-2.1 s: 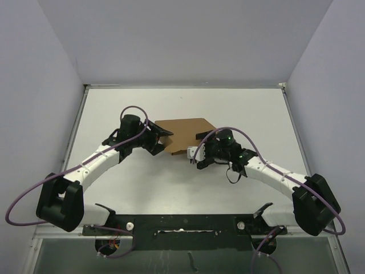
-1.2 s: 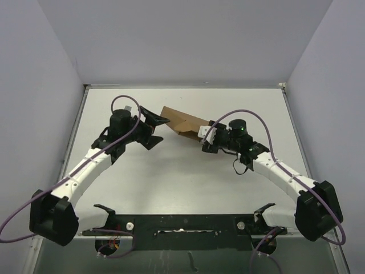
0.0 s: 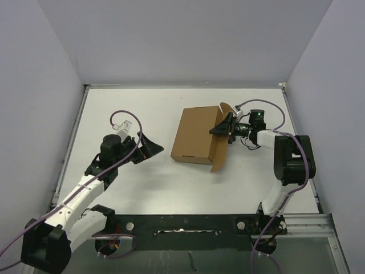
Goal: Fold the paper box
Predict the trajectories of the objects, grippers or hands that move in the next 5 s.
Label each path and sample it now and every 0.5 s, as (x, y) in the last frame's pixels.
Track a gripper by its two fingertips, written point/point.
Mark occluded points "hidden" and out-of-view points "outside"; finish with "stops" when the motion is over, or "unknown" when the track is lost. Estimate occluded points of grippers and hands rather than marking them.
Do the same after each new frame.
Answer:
brown cardboard box: (201, 136) (198, 144) (198, 146) (198, 146) (191, 146) (189, 146) (189, 146) (189, 145) (188, 144) stops
robot's left gripper: (151, 153)/(163, 148) (151, 131)/(166, 129) (160, 128)/(172, 128) (160, 135)/(173, 138) (159, 135)/(172, 139) (159, 135)/(172, 141) (160, 134)/(173, 140) (161, 135)/(173, 141) stops
robot's right gripper: (210, 133)/(213, 138) (219, 143)/(229, 149) (222, 138)/(223, 138) (218, 144)/(218, 144) (204, 152)/(205, 151) (212, 177)/(209, 159) (207, 192)/(198, 178) (203, 189)/(196, 178) (203, 182)/(199, 175) (206, 175)/(205, 170) (205, 173)/(204, 168)

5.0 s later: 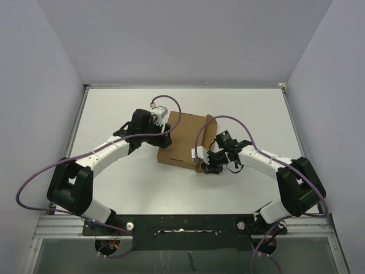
robot's left gripper: (160, 138)/(171, 142) (160, 139)/(170, 142) (158, 139)/(169, 143) (158, 139)/(168, 142) (158, 142)/(168, 145) (160, 142)/(167, 144) (160, 143)/(168, 145) (161, 143)/(168, 145) (162, 143)/(171, 146) (156, 134)/(163, 136) (163, 167)/(164, 167)
robot's right gripper: (205, 173)/(204, 168) (203, 176)/(202, 171) (204, 171)/(204, 169) (204, 167)/(204, 166) (204, 166)/(204, 165) (204, 166)/(204, 165) (204, 166)/(205, 165) (202, 164)/(203, 163) (200, 163)/(201, 158) (215, 137)/(219, 131) (208, 106)/(209, 105)

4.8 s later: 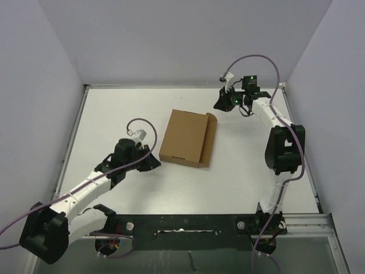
brown cardboard box: (187, 139) (188, 140) (191, 147) (187, 153) stops
robot's left gripper: (159, 163)/(160, 163) (164, 165)/(166, 164) (158, 155)/(160, 154) (159, 138)/(163, 137) (172, 121)/(176, 121) (153, 118)/(162, 118) (175, 154)/(183, 166) (183, 176)/(189, 186) (185, 181)/(191, 190) (186, 184)/(192, 192) (185, 185)/(190, 192)
robot's right gripper: (214, 107)/(214, 107) (204, 115)/(204, 114) (210, 127)/(210, 126) (218, 156)/(218, 155) (207, 168)/(207, 167) (209, 156)/(210, 149) (214, 144)/(220, 135) (213, 150)/(219, 147) (213, 152)/(218, 150) stops

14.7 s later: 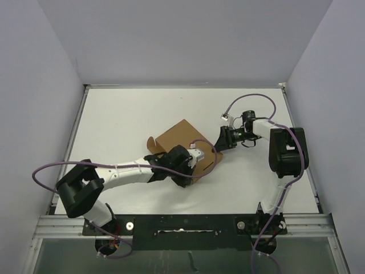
brown cardboard box: (185, 153) (185, 153) (186, 154) (186, 154) (186, 154) (193, 158) (193, 159) (190, 159) (190, 159) (188, 156) (188, 152)
robot's left gripper: (190, 182)/(190, 183) (190, 179)/(194, 182) (164, 146)/(179, 153) (149, 128)/(161, 127) (159, 139)/(167, 137) (165, 160)/(174, 160) (175, 181)/(184, 182) (177, 179)/(188, 183) (148, 150)/(163, 149) (156, 153)/(167, 151) (167, 168)/(177, 168)
robot's right gripper: (212, 151)/(215, 151) (212, 151)/(217, 150) (225, 142)/(231, 136) (218, 168)/(218, 166) (221, 165)/(220, 161) (224, 157)/(225, 152) (212, 138)/(212, 131) (217, 132)/(220, 119) (211, 154)/(211, 153) (210, 161)/(210, 160) (198, 138)/(198, 135)

